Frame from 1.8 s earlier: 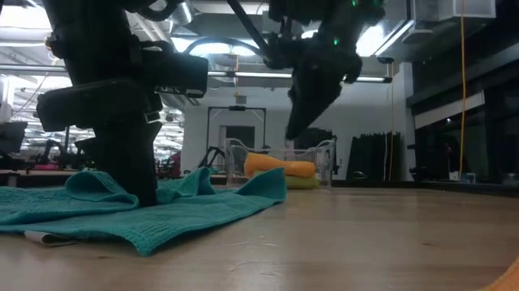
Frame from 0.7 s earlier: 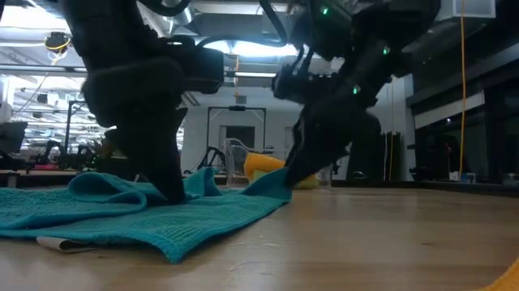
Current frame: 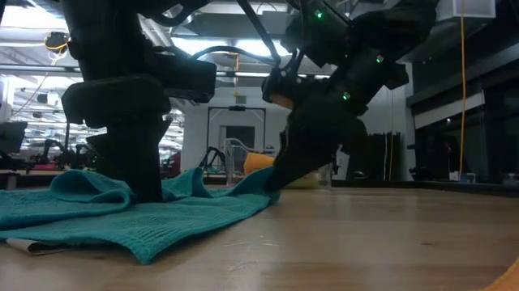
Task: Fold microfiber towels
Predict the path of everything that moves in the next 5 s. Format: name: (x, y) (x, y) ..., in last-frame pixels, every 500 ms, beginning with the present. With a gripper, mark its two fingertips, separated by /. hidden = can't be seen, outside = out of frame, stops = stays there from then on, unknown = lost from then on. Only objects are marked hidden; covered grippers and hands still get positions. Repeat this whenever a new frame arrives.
teal microfiber towel: (128, 210) (128, 210) (138, 205) (227, 166) (247, 150) (262, 138) (252, 141) (244, 140) (237, 137) (247, 145) (247, 121)
robot's left gripper: (155, 201)/(154, 209) (156, 202)/(155, 209) (170, 180)/(170, 181) (160, 72)/(160, 72) (204, 3)/(204, 3) (182, 60)/(182, 60) (162, 53)/(162, 53) (183, 83)/(183, 83) (181, 53)/(181, 53) (180, 61)/(180, 61) (196, 47)/(196, 47)
robot's right gripper: (263, 196)/(263, 192) (257, 189)/(259, 185) (259, 187)/(259, 187) (289, 98)/(289, 98) outside (369, 73)/(369, 73) (379, 66)/(379, 66) (308, 86)/(308, 86) (304, 62)/(304, 62) (347, 84)/(347, 84) (316, 41)/(316, 41)

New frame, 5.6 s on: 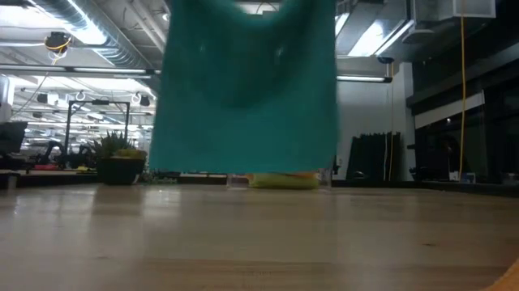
teal microfiber towel: (246, 91) (264, 146) (269, 165) (270, 174) (272, 183) (276, 191) (272, 200) (272, 200) (263, 201) (191, 215) (205, 213)
robot's left gripper: outside (174, 35)/(174, 35) (179, 119)/(179, 119) (191, 110)/(191, 110) (198, 149)/(198, 149) (199, 147)/(199, 145) (208, 129)/(210, 128) (199, 126)/(205, 121) (186, 121)/(188, 116) stops
robot's right gripper: outside (330, 57)/(330, 57) (326, 112)/(326, 112) (339, 130)/(339, 130) (366, 151)/(366, 151) (398, 170)/(389, 167) (403, 150)/(394, 158) (291, 178)/(305, 185) (239, 195)/(261, 196) (201, 241)/(213, 230) (193, 213)/(189, 210)

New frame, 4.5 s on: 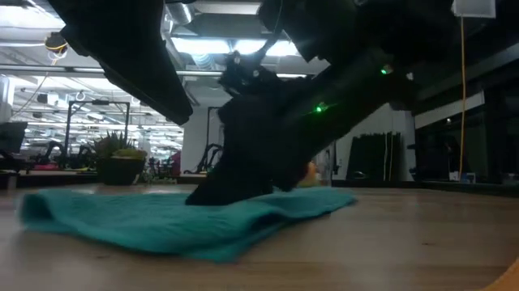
teal microfiber towel: (191, 215) (205, 213) (211, 212) (211, 212) (211, 212) (210, 212) (210, 212) (211, 212) (212, 213) (217, 214) (223, 181)
robot's left gripper: (185, 122)/(187, 117) (186, 122)/(188, 117) (165, 120)/(160, 113) (153, 91)/(125, 69) (158, 60)/(118, 26) (138, 121)/(75, 94) (131, 212)/(60, 237) (129, 216)/(65, 243) (121, 250)/(70, 284) (123, 260)/(109, 269) (120, 209)/(120, 209)
robot's right gripper: (201, 241)/(213, 230) (193, 213)/(189, 210) (234, 109)/(227, 123) (306, 81)/(273, 108) (320, 64)/(280, 95) (342, 159)/(275, 169) (321, 265)/(279, 232) outside/(284, 251) outside/(294, 260) (316, 284)/(309, 275) (317, 230)/(317, 230)

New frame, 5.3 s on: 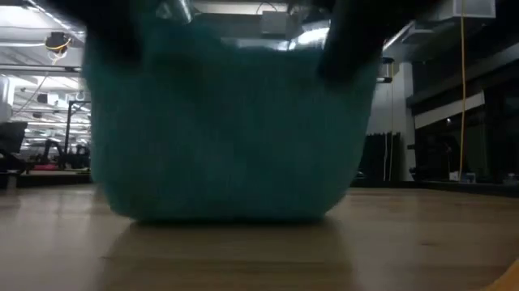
teal microfiber towel: (231, 133) (251, 156) (259, 190) (262, 212) (264, 217) (264, 217) (264, 217) (266, 218) (274, 218) (286, 216) (262, 191)
robot's left gripper: (131, 64)/(131, 64) outside (138, 146)/(138, 146) (165, 168)/(155, 175) (161, 156)/(152, 164) (154, 80)/(134, 49) (169, 122)/(107, 80) (200, 143)/(143, 105) (198, 243)/outside (176, 261)/(161, 283) (158, 206)/(158, 206)
robot's right gripper: (325, 99)/(325, 99) outside (296, 127)/(296, 127) (295, 160)/(295, 157) (292, 160)/(290, 151) (398, 133)/(382, 126) (447, 103)/(397, 109) (455, 230)/(364, 194) outside/(371, 247) (411, 279)/(392, 265) (386, 232)/(385, 231)

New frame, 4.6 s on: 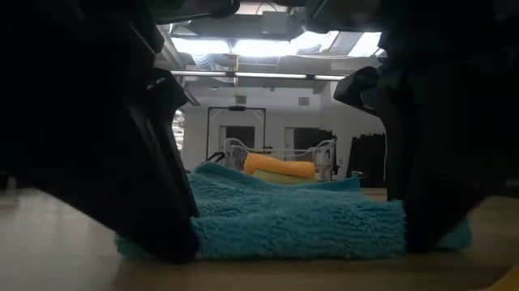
teal microfiber towel: (288, 216) (255, 184) (272, 122) (280, 102) (273, 115) (253, 148) (258, 139) (191, 160) (223, 156) (223, 187) (211, 221)
robot's left gripper: (177, 261)/(168, 275) (153, 170)/(153, 170) outside outside outside (139, 61)/(139, 61) outside (113, 54)/(113, 54) outside (65, 210)/(65, 210) (58, 245)/(56, 246)
robot's right gripper: (396, 270)/(389, 265) (385, 200)/(383, 200) (405, 77)/(402, 78) outside (416, 26)/(411, 29) (407, 148)/(403, 148) outside (331, 137)/(330, 138) outside (323, 178)/(321, 178) (304, 221)/(298, 216)

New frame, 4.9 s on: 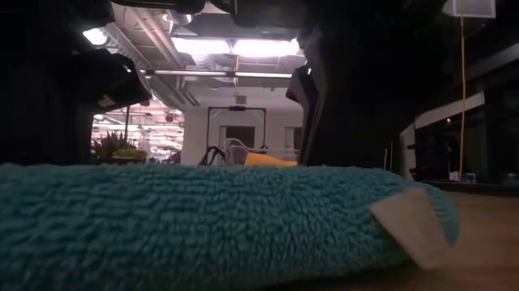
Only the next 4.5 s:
teal microfiber towel: (211, 220) (214, 223) (212, 225) (211, 225) (210, 226) (205, 230) (199, 216) (237, 201) (267, 145) (273, 97)
robot's left gripper: (57, 245)/(57, 245) (88, 208)/(65, 209) (74, 154)/(53, 147) (67, 51)/(46, 37) (74, 26)/(53, 10) (84, 25)/(65, 11) (97, 25)/(81, 12) (94, 13)/outside (99, 13)/(87, 4) (100, 17)/(88, 9)
robot's right gripper: (301, 219)/(298, 216) (311, 194)/(299, 189) (302, 172)/(292, 172) (282, 82)/(259, 106) (334, 235)/(241, 204) outside/(232, 265) outside/(246, 270) (243, 253)/(242, 249) (281, 168)/(280, 167) (271, 73)/(271, 73)

